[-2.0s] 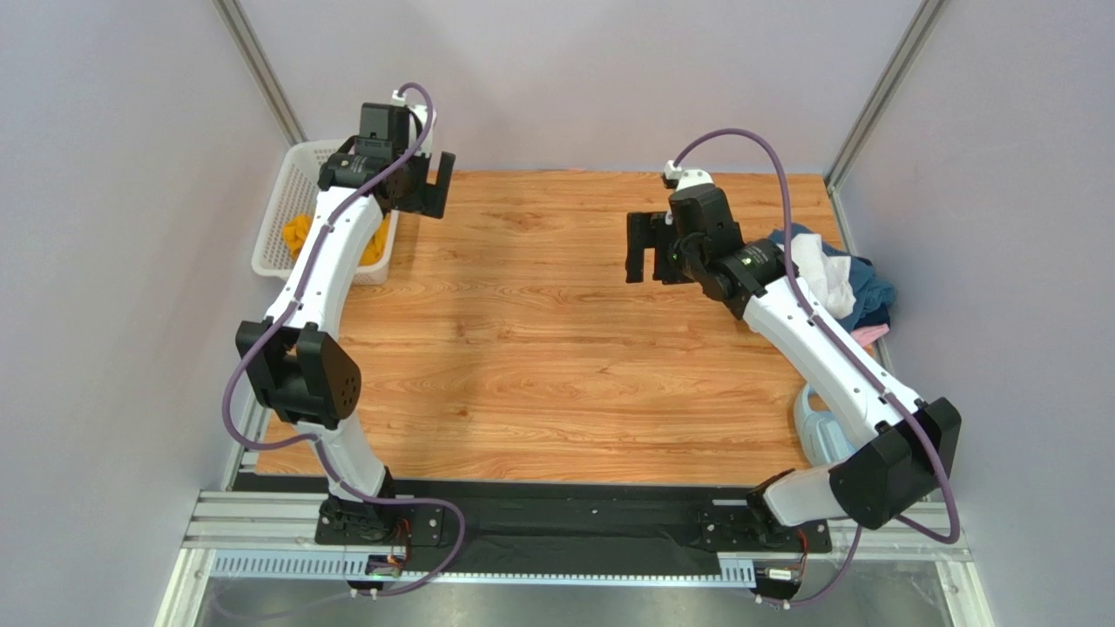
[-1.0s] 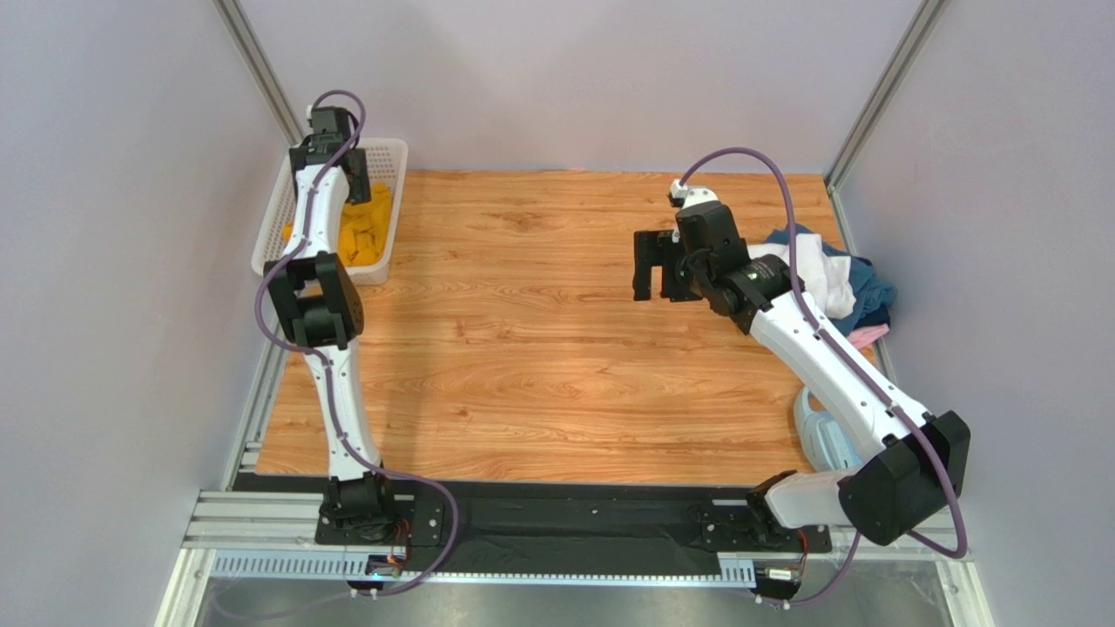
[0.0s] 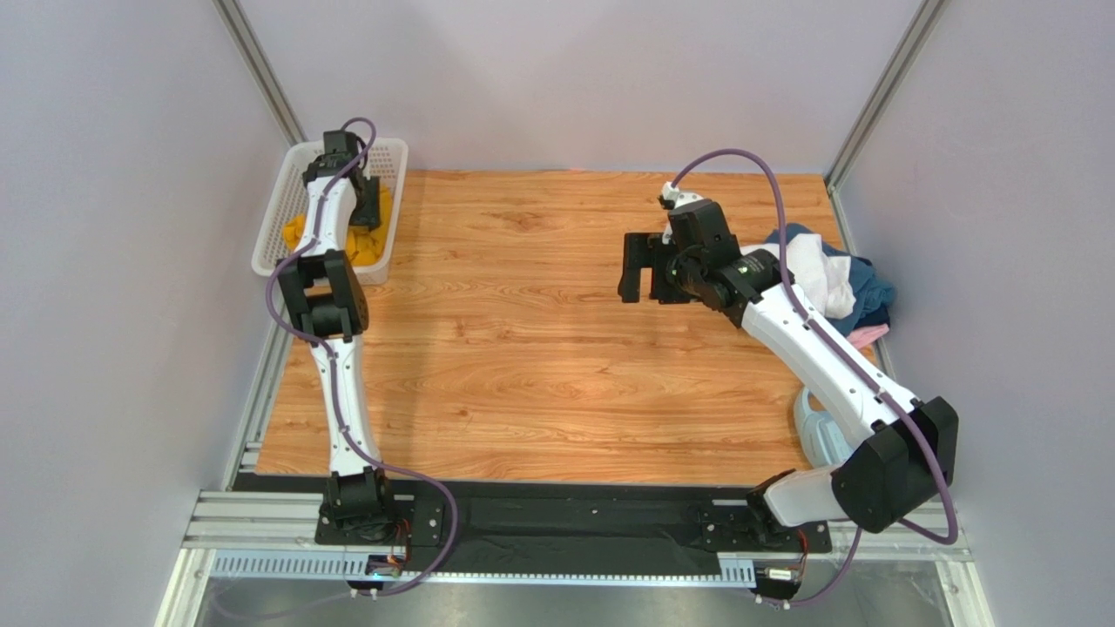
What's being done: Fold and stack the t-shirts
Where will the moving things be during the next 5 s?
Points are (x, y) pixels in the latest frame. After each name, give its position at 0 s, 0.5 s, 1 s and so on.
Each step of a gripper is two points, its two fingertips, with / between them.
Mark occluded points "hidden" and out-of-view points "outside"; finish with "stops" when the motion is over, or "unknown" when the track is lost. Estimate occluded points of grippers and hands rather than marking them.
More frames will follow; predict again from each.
orange t-shirt: (336, 232) (336, 232) (387, 196) (403, 211) (510, 317) (514, 250) (501, 271) (507, 277) (494, 256) (495, 252) (499, 245)
robot's left gripper: (342, 229)/(368, 229) (355, 238)/(355, 238) (405, 153)/(405, 153) (349, 61)/(349, 61) (507, 180)/(507, 180) (497, 150)/(497, 150) (495, 151)/(495, 151) (490, 153)/(490, 153) (484, 145)/(484, 145) (490, 137)/(490, 137) (506, 130)/(506, 130)
robot's right gripper: (621, 291)/(671, 289) (626, 286)/(676, 285) (621, 304)/(668, 303) (627, 311)/(675, 309) (630, 313)/(676, 311) (634, 314)/(679, 310) (584, 354)/(623, 348) (550, 370)/(580, 371) (551, 368)/(577, 368) (527, 383)/(552, 382) (503, 372)/(528, 368)

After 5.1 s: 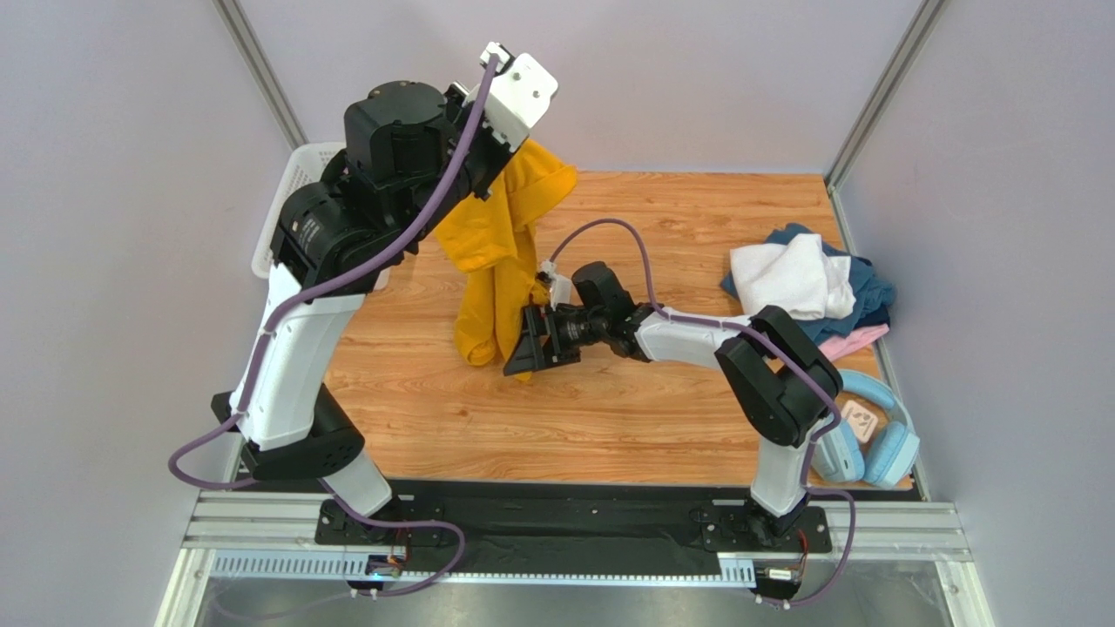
orange t-shirt: (500, 244) (502, 240) (509, 259) (513, 264) (483, 286) (626, 361) (578, 366) (572, 377) (580, 396) (587, 406) (593, 399)
robot's left gripper: (502, 124)/(502, 124) (501, 116)/(501, 116) (493, 130)/(493, 130) (407, 128)/(407, 128) (312, 212)/(312, 212) (442, 358)/(442, 358) (468, 390)/(472, 396) (452, 286)/(479, 306) (485, 374)/(498, 387) (488, 369)/(511, 389) (495, 386)/(495, 386)
robot's right gripper: (504, 372)/(530, 368) (510, 362)/(531, 358) (545, 344)/(545, 344) (615, 305)/(615, 305) (727, 274)/(727, 274) (689, 233)/(689, 233) (670, 260)/(670, 260) (672, 299)/(672, 299) (703, 362)/(703, 362) (701, 375)/(701, 375) (699, 374)/(699, 374)

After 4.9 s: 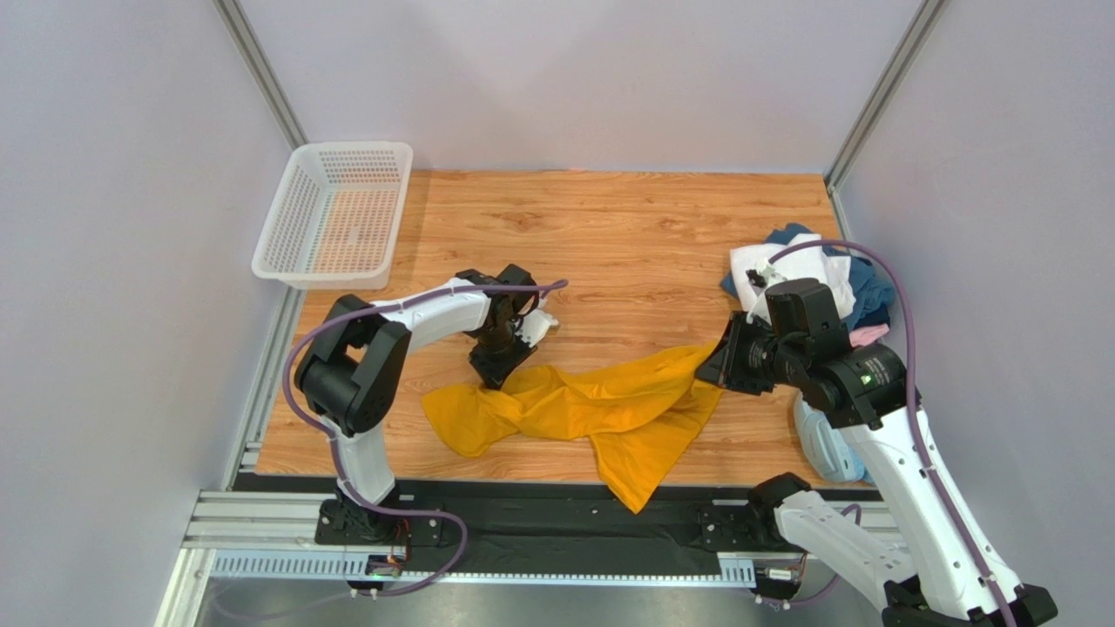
orange t-shirt: (591, 408) (603, 354) (606, 378) (586, 360) (596, 368) (584, 394) (578, 401) stops
robot's left gripper: (497, 392)/(497, 392) (473, 220)/(473, 220) (442, 301)/(442, 301) (439, 285)/(439, 285) (446, 333)/(446, 333) (440, 317)/(467, 343) (495, 336)/(517, 352) (505, 324)/(526, 338) (509, 333)/(527, 346) (514, 337)/(531, 348) (529, 345)/(529, 345)
robot's right gripper: (700, 375)/(700, 375) (701, 357)/(701, 357) (726, 311)/(726, 311) (710, 302)/(710, 302) (711, 298)/(711, 298) (710, 302)/(710, 302) (705, 324)/(705, 324) (700, 325)/(700, 325) stops

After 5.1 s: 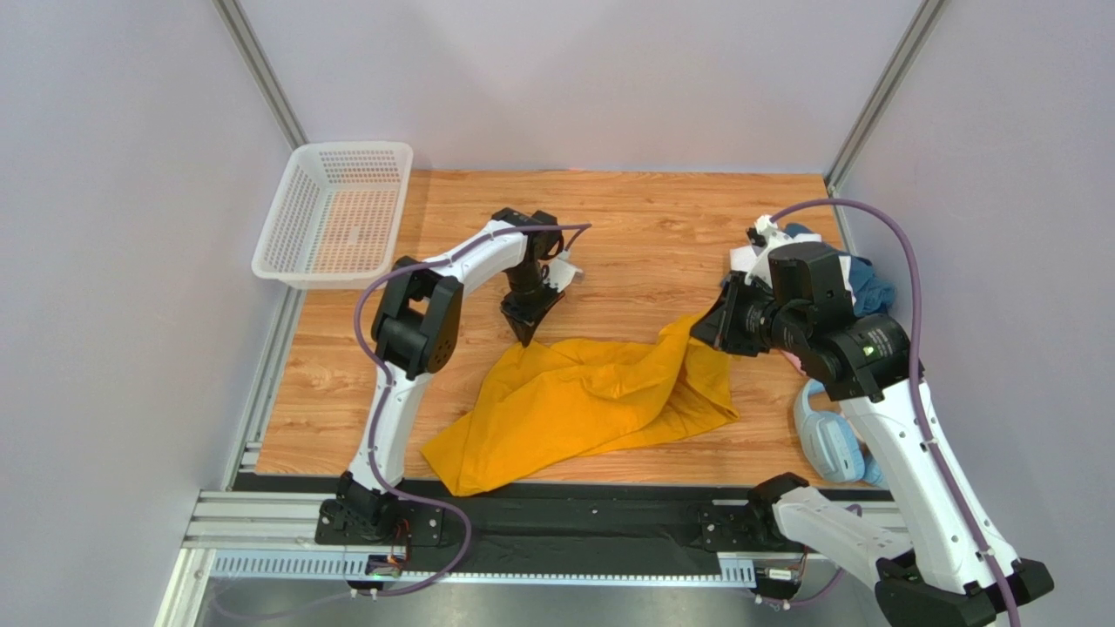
orange t-shirt: (578, 401) (584, 294) (587, 267) (553, 347) (555, 363) (558, 325) (561, 343) (561, 355) stops
robot's left gripper: (527, 345)/(527, 345) (458, 191)/(458, 191) (343, 174)/(343, 174) (273, 238)/(273, 238) (408, 224)/(408, 224) (410, 218)/(410, 218) (408, 254)/(408, 254) (392, 286)/(413, 303) (404, 226)/(438, 247) (440, 277)/(462, 292) (438, 288)/(458, 301)
robot's right gripper: (696, 331)/(696, 331) (705, 279)/(705, 279) (764, 221)/(764, 221) (833, 284)/(833, 284) (689, 234)/(689, 234) (673, 256)/(673, 256) (679, 298)/(679, 298) (665, 358)/(685, 364) (658, 282)/(677, 289) (645, 302)/(660, 308) (643, 304)/(644, 304)

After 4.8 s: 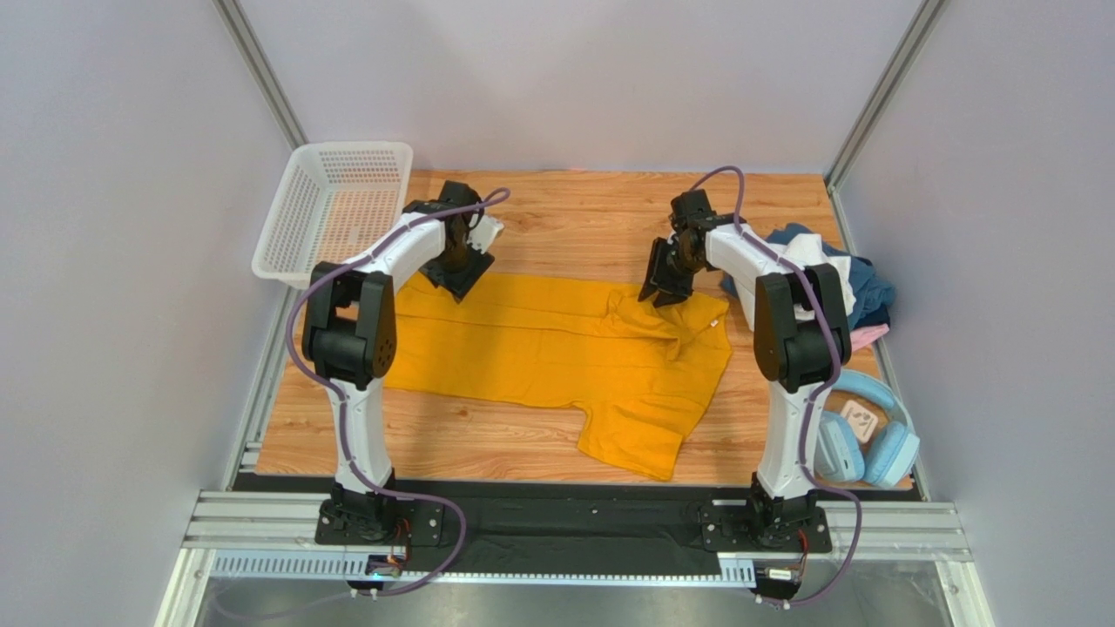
orange t-shirt: (561, 355) (560, 356) (559, 357) (559, 360) (559, 361) (558, 358) (562, 344) (566, 333) stops
robot's left gripper: (439, 287)/(460, 301) (438, 287)/(457, 301) (440, 274)/(459, 287) (447, 264)/(466, 278) (443, 281)/(460, 295) (427, 291)/(444, 304) (429, 284)/(445, 297) (433, 261)/(449, 273) (406, 259)/(426, 272) (405, 275)/(426, 286) (426, 287)/(444, 296)
robot's right gripper: (641, 299)/(654, 304) (641, 315)/(641, 315) (619, 342)/(619, 342) (623, 400)/(648, 400) (638, 323)/(662, 327) (665, 329)/(685, 336) (664, 279)/(680, 287) (672, 263)/(687, 272) (674, 265)/(689, 273) (673, 269)/(688, 276) (669, 274)/(683, 281)

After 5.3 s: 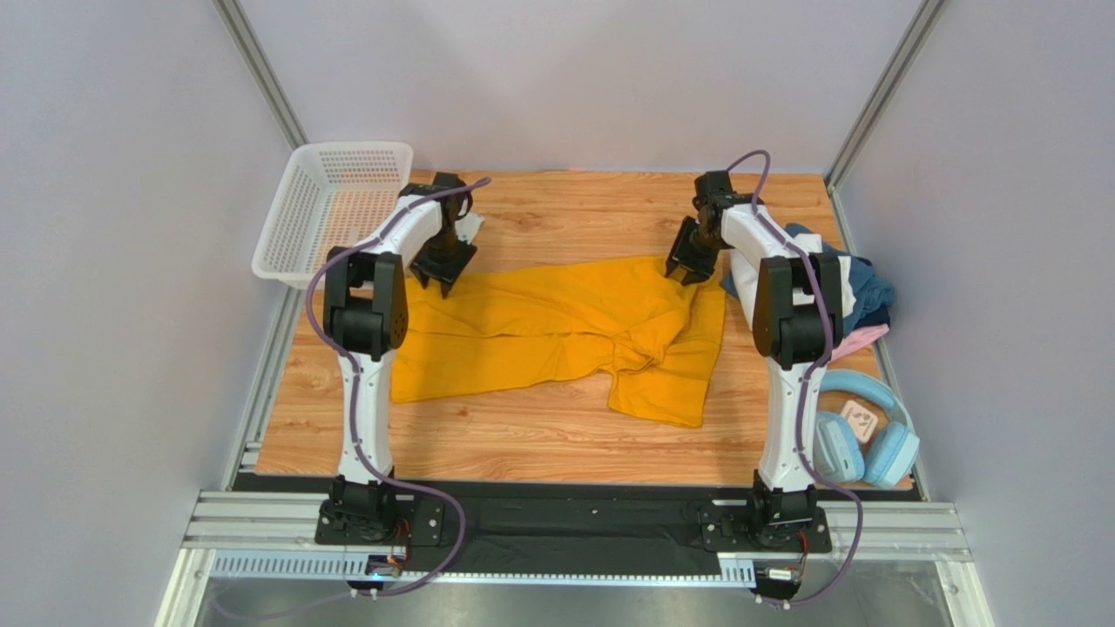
orange t-shirt: (566, 333) (566, 327) (564, 325) (563, 326) (562, 328) (561, 332) (559, 331) (559, 330) (568, 325) (582, 317) (580, 311)
robot's left gripper: (428, 288)/(445, 297) (428, 276)/(446, 285) (428, 279)/(446, 288) (419, 288)/(440, 297) (416, 324)/(435, 333) (404, 320)/(424, 329) (452, 286)/(470, 295) (430, 302)/(448, 310) (424, 288)/(442, 295) (420, 308)/(439, 314) (428, 306)/(445, 313)
robot's right gripper: (668, 275)/(683, 282) (673, 268)/(687, 275) (692, 251)/(705, 258) (671, 250)/(685, 256) (658, 247)/(672, 251) (663, 258)/(677, 262) (671, 267)/(684, 271) (684, 258)/(697, 263) (698, 249)/(709, 255) (707, 249)/(720, 256) (685, 227)/(700, 233)

